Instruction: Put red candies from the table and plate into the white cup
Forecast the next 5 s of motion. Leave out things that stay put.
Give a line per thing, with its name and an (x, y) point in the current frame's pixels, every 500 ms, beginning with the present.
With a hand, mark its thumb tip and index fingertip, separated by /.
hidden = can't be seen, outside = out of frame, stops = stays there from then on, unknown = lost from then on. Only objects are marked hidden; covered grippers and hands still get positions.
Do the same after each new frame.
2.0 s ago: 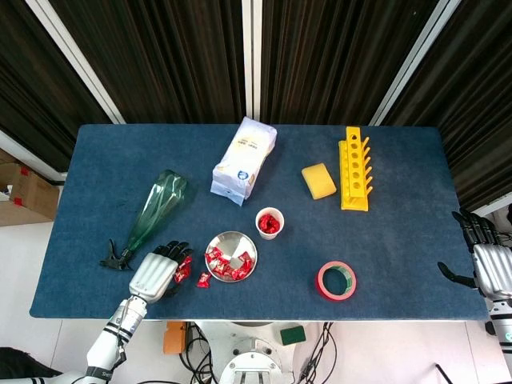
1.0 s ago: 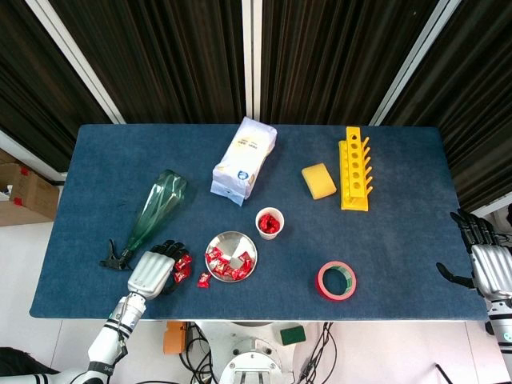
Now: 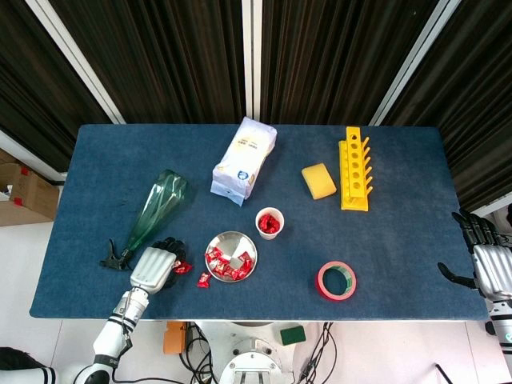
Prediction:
red wrapped candy: (183, 269) (183, 264) (187, 262) (201, 250) (250, 223) (265, 215) (272, 218) stops
left robot hand: (178, 274)/(185, 261) (178, 268)/(184, 257) (181, 266)/(187, 256) (195, 255)/(201, 243) (244, 228)/(249, 216) (258, 223)/(263, 204) (245, 230)/(257, 199) (193, 249)/(200, 224) (171, 263)/(178, 241) (170, 266)/(175, 251) (173, 265)/(177, 253)

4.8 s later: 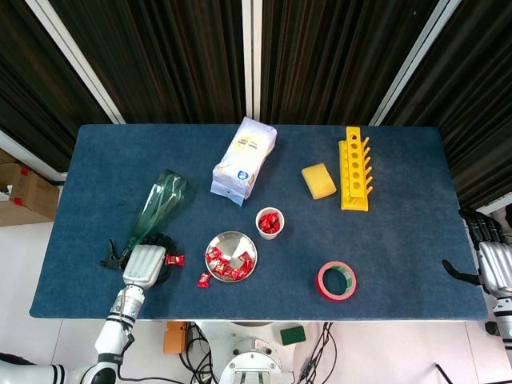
red wrapped candy: (174, 259) (181, 258) (233, 235) (266, 221) stops
red wrapped candy: (204, 280) (204, 280) hidden hidden hidden (204, 280) (204, 280) (204, 280) (206, 281) (203, 270) (245, 230)
left robot hand: (171, 266)/(174, 254) (177, 265)/(181, 252) (229, 242)/(235, 228) (259, 229)/(268, 210) (245, 238)/(256, 210) (202, 273)/(209, 253) (199, 285)/(207, 268) (200, 286)/(206, 273) (202, 286)/(208, 274) (198, 277)/(202, 263) (239, 235)/(244, 222)

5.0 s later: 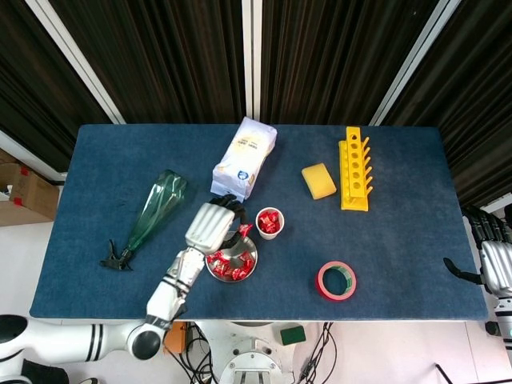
red wrapped candy: (245, 230) (266, 221) stops
red wrapped candy: (221, 266) hidden (221, 266) (221, 266) (221, 266) (221, 266) (222, 264) (224, 261) (224, 262) (230, 258) (251, 239)
left robot hand: (239, 235)/(244, 222) (259, 230)/(271, 206) (235, 246)/(245, 218) (222, 261)/(230, 238) (214, 274)/(221, 255) (215, 272)/(224, 252) (218, 269)/(227, 249) (220, 266)/(229, 247) (221, 267)/(231, 247) (226, 263)/(236, 243) (247, 246)/(257, 227)

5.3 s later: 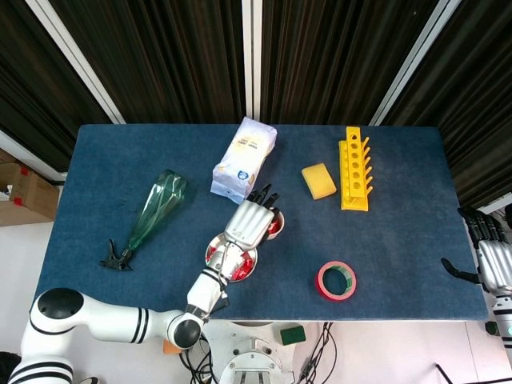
red wrapped candy: (214, 254) (214, 254) hidden (216, 254) (217, 255) (218, 257) (224, 254) (238, 240) (262, 221) stops
left robot hand: (267, 230)/(278, 211) (257, 235)/(270, 209) (230, 250)/(241, 223) (213, 263)/(222, 239) (213, 263)/(221, 240) (214, 264)/(223, 242) (219, 260)/(229, 238) (232, 247)/(242, 226) (256, 227)/(264, 205) (257, 227)/(266, 206) (252, 235)/(267, 207)

